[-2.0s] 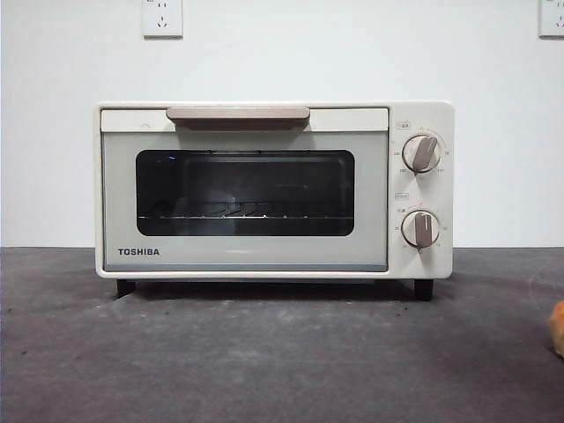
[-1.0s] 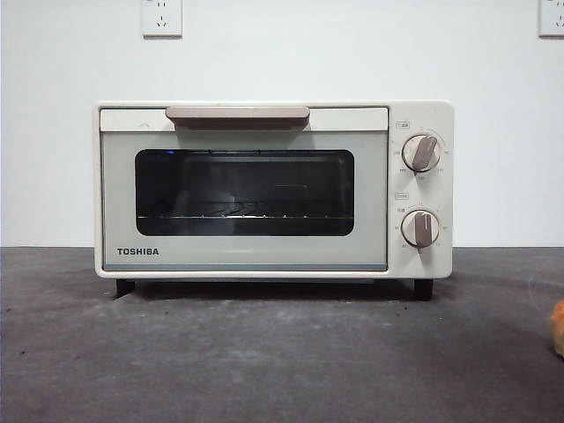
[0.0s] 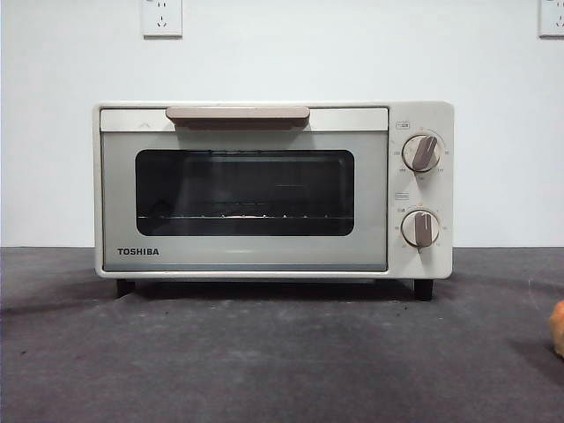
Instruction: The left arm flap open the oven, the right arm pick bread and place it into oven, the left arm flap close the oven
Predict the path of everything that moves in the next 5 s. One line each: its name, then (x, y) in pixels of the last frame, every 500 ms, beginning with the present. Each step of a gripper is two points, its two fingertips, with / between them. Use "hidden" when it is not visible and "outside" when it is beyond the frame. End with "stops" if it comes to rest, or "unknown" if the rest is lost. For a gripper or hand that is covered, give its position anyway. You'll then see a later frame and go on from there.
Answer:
golden bread roll: (559, 329) (559, 329) (559, 329) (559, 329) (559, 329) (559, 329) (559, 329) (559, 326) (556, 279) (550, 134) hidden
left gripper: outside outside outside outside outside outside outside outside outside (132, 3)/(137, 0) (169, 27)/(177, 12)
right gripper: outside outside outside outside outside (561, 170)/(562, 170) (552, 284)/(562, 288) (559, 336)/(562, 345) (562, 275)/(562, 288) outside outside

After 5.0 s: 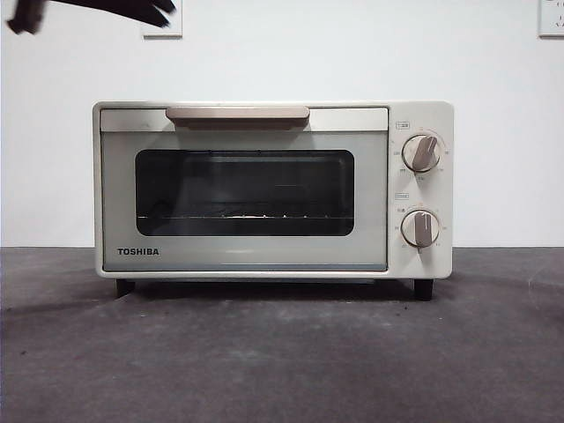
golden bread roll: hidden hidden hidden hidden hidden hidden hidden hidden hidden (449, 68) (322, 162)
oven door with glass window: (244, 189) (244, 189) (244, 189) (244, 189) (243, 189) (237, 202) (229, 232) (226, 281) (227, 301) stops
left gripper: (167, 25)/(175, 10) (217, 78)/(225, 69) (221, 99)/(230, 91) (222, 107)/(230, 101) (224, 116)/(232, 109) (228, 157)/(237, 150) (233, 238)/(242, 231) (226, 289)/(236, 282) (199, 172)/(210, 165) (153, 34)/(166, 25) outside

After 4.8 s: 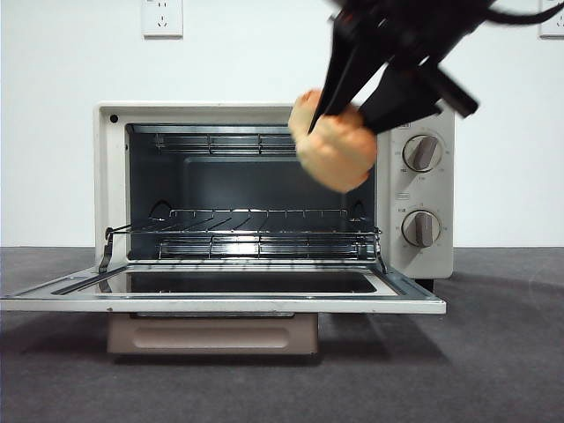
golden bread roll: (333, 141) (309, 187) (304, 200) (302, 204) (302, 204) (302, 204) (302, 204) (303, 204) (301, 185) (301, 191) (301, 196)
oven door with glass window: (227, 301) (227, 301) (227, 301) (227, 301) (227, 301) (227, 301) (227, 301) (227, 297) (238, 191) (242, 190) (245, 189)
left gripper: outside outside outside (11, 34)/(18, 26) (36, 105)/(44, 97) (15, 246)/(20, 237) outside (11, 338)/(20, 328) (97, 196)/(104, 189) (101, 93)/(104, 87) (104, 11)/(105, 5)
right gripper: (309, 133)/(349, 137) (294, 176)/(326, 181) (274, 181)/(328, 196) (324, 101)/(396, 128) outside outside outside outside outside outside outside

